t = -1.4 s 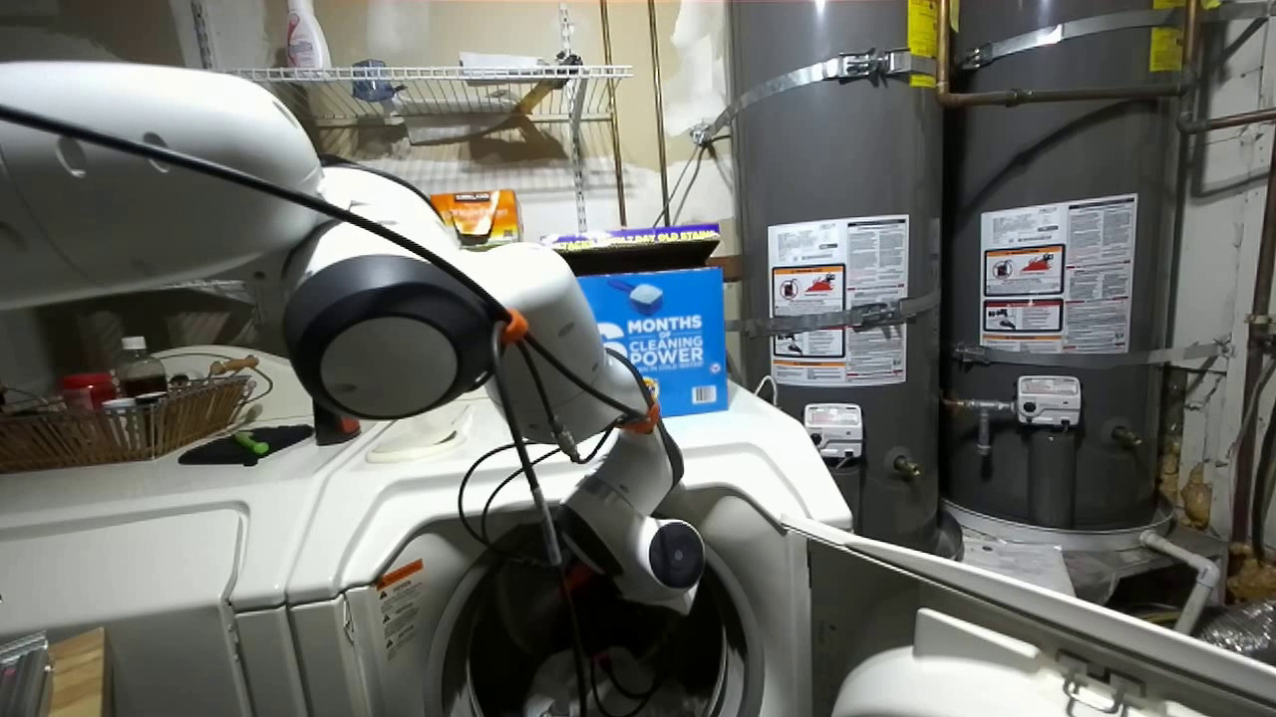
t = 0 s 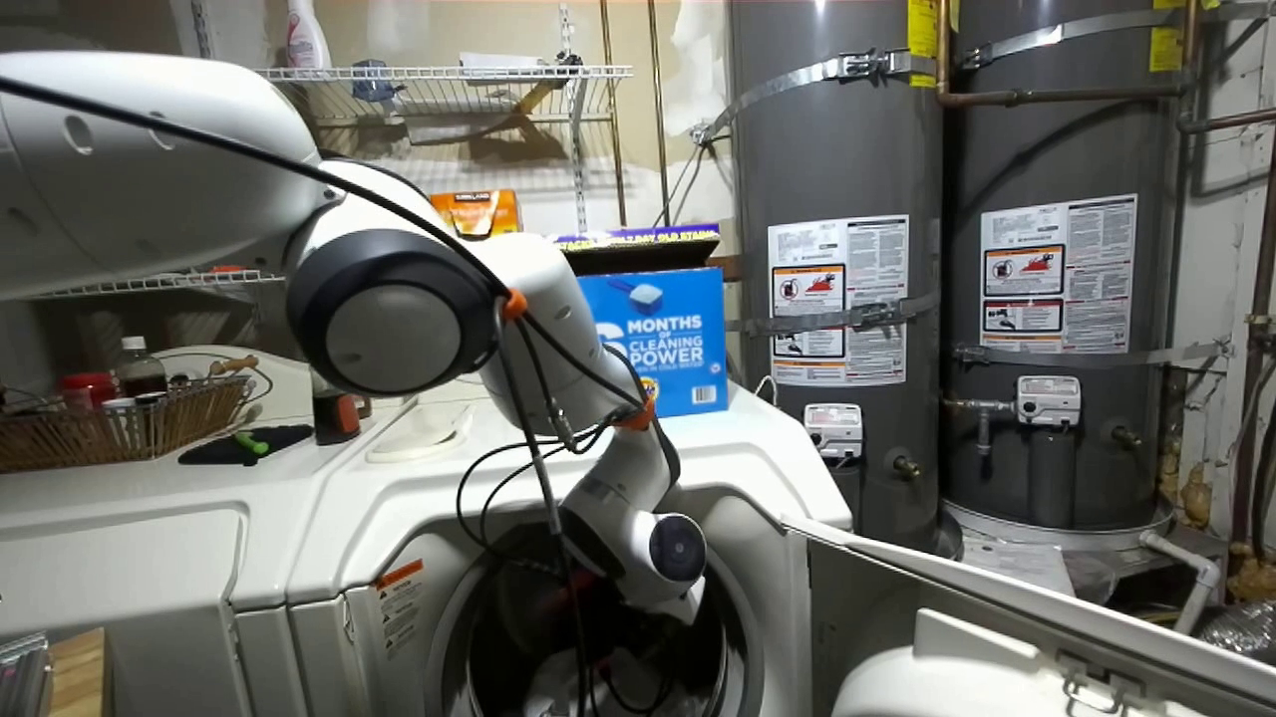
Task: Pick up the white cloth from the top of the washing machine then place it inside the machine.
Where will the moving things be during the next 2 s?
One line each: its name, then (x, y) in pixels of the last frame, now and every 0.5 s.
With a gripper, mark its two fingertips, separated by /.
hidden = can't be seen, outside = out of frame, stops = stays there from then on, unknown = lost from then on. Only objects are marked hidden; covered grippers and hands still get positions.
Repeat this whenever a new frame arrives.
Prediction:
gripper: (620, 623)/(601, 571) (618, 653)/(605, 595) outside/(581, 670) outside outside

